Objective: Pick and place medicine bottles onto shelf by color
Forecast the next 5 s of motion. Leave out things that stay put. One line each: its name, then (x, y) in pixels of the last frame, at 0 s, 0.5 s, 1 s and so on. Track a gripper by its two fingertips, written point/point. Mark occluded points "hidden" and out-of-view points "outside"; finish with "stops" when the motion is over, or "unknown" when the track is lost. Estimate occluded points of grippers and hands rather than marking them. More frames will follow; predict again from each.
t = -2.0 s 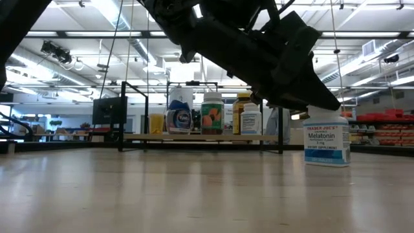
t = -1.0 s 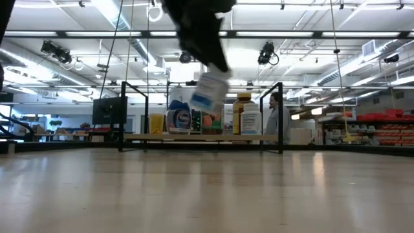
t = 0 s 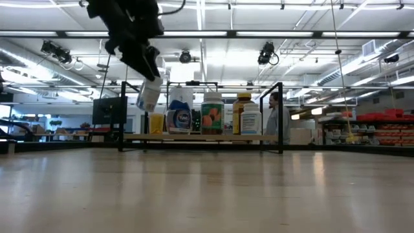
white melatonin bottle with blue label: (149, 94) (148, 107) (151, 113) (150, 118) (147, 118) stops
robot's left gripper: (160, 81)/(154, 80) (158, 93)/(153, 93) (160, 103)/(155, 102) (159, 107)/(154, 107) (158, 107)/(153, 108) (156, 108)/(151, 109) (156, 108)/(152, 109) (157, 107)/(153, 109) stops

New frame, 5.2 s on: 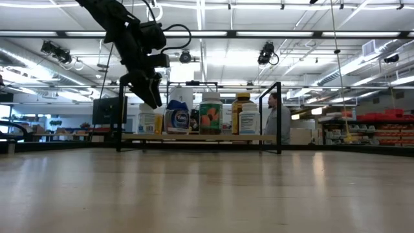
robot's left gripper: (160, 106)/(156, 109) (162, 105)/(158, 108) (162, 105)/(158, 108) (165, 103)/(162, 106) (167, 102)/(163, 105) (173, 89)/(172, 92) (174, 70)/(177, 69) (160, 22)/(162, 13) (125, 8)/(125, 6) outside outside
robot's right gripper: outside/(312, 4) outside/(313, 4) outside/(314, 3) outside/(313, 3) outside/(311, 4) outside/(307, 7) (278, 0)/(294, 11) (267, 7)/(278, 18) (269, 13)/(279, 22) (269, 14)/(280, 23) (271, 15)/(283, 24)

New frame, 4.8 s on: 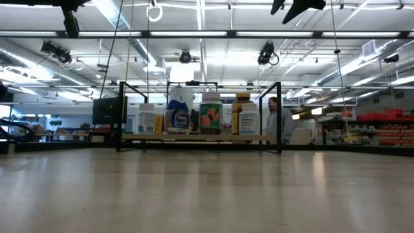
robot's left gripper: outside outside outside (103, 3)/(103, 3) (110, 28)/(110, 28) (112, 45)/(112, 45) (110, 65)/(110, 64) stops
robot's right gripper: (271, 15)/(282, 24) (271, 15)/(283, 24) (271, 15)/(283, 24) (274, 17)/(285, 25) (273, 13)/(283, 23) (274, 16)/(283, 25) (284, 21)/(293, 31) (307, 32)/(310, 38) (331, 46)/(332, 49) (334, 64)/(334, 64) (330, 63)/(330, 63)

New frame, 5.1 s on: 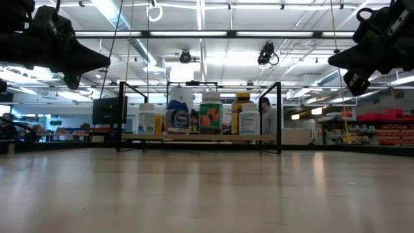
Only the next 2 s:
robot's right gripper: (328, 64)/(328, 64) (329, 98)/(329, 98) (329, 110)/(329, 110) stops

